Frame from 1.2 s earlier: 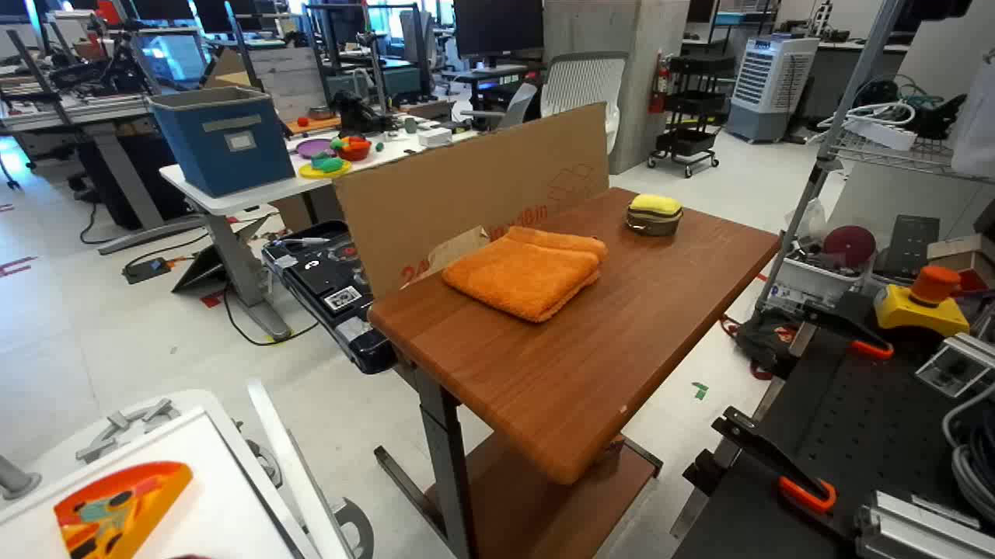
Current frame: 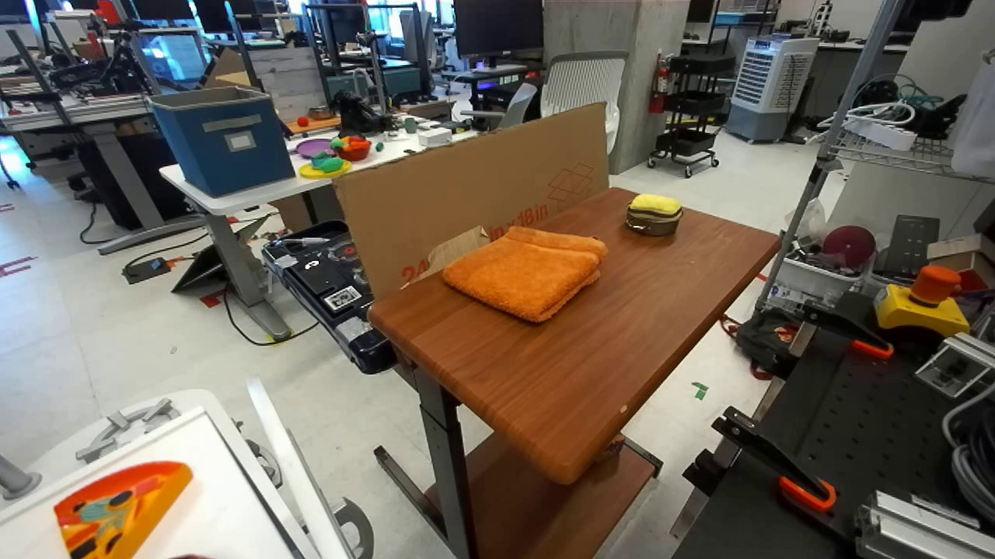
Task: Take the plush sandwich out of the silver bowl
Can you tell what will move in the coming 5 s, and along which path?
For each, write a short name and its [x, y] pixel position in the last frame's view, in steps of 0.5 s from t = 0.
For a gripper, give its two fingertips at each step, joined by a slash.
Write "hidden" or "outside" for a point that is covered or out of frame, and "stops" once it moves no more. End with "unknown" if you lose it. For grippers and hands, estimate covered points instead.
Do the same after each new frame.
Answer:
yellow plush sandwich: [655, 211] [655, 211] [655, 211] [655, 211] [655, 211] [655, 211] [655, 211] [655, 211] [654, 208] [661, 187] [698, 189]
gripper: [949, 15]/[929, 20] [926, 29]/[904, 36] [777, 86]/[739, 97] [715, 120]/[684, 134] [698, 153]/[672, 170] [690, 176]/[666, 195] [673, 182]/[651, 201] [669, 198]/[650, 216] [662, 201]/[655, 209] [665, 187]/[662, 189] [713, 176]/[711, 179]

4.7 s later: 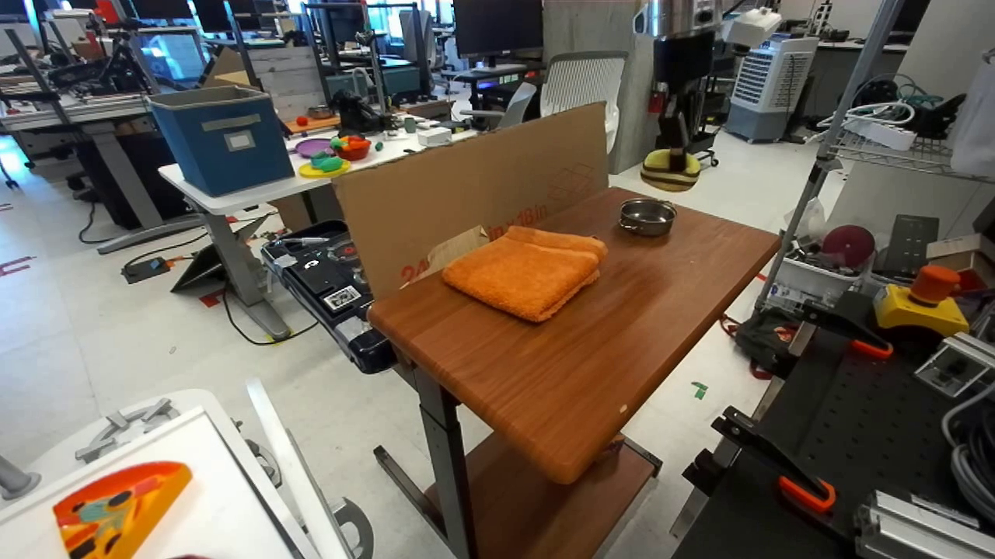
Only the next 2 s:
yellow plush sandwich: [670, 169] [721, 206] [732, 250] stops
gripper: [680, 167]/[679, 170] [734, 204]/[732, 207] [743, 247]/[741, 250] [743, 223]/[736, 239] [748, 213]/[738, 234]

